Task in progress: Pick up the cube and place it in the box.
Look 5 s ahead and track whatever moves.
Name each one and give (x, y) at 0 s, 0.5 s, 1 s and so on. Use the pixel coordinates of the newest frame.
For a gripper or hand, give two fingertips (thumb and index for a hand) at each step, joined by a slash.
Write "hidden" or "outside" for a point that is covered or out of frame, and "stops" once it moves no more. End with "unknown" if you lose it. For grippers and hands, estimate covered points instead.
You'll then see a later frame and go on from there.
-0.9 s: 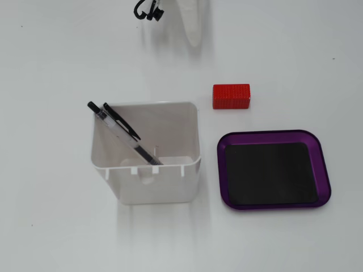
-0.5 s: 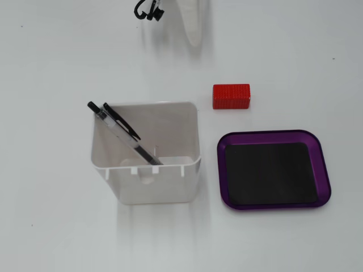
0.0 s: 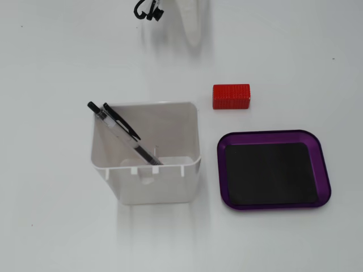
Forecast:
red rectangular block: (231, 96) (231, 96) (231, 96) (231, 96) (231, 96) (233, 89) (256, 88) (279, 119) (277, 145) (278, 153) (285, 168)
white robot gripper: (194, 46)/(193, 41) (221, 40)/(217, 35) (228, 64)/(224, 51) (230, 94)/(227, 73) (231, 110)/(229, 83) (233, 103)/(231, 83) (260, 101)/(252, 85) (286, 130)/(273, 115) (284, 157)/(273, 142) (283, 147)/(272, 135) (272, 92)/(261, 85)

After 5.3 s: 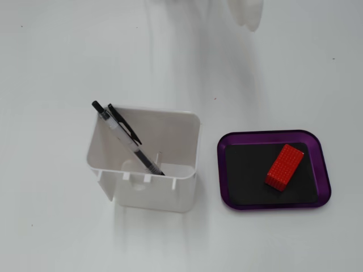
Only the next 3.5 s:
white robot gripper: (253, 31)/(242, 24) (216, 44)/(211, 37) (208, 47)/(205, 41) (196, 45)/(194, 40) stops
human hand: outside outside outside outside outside outside (204, 141)/(188, 141) (146, 125)/(123, 126)

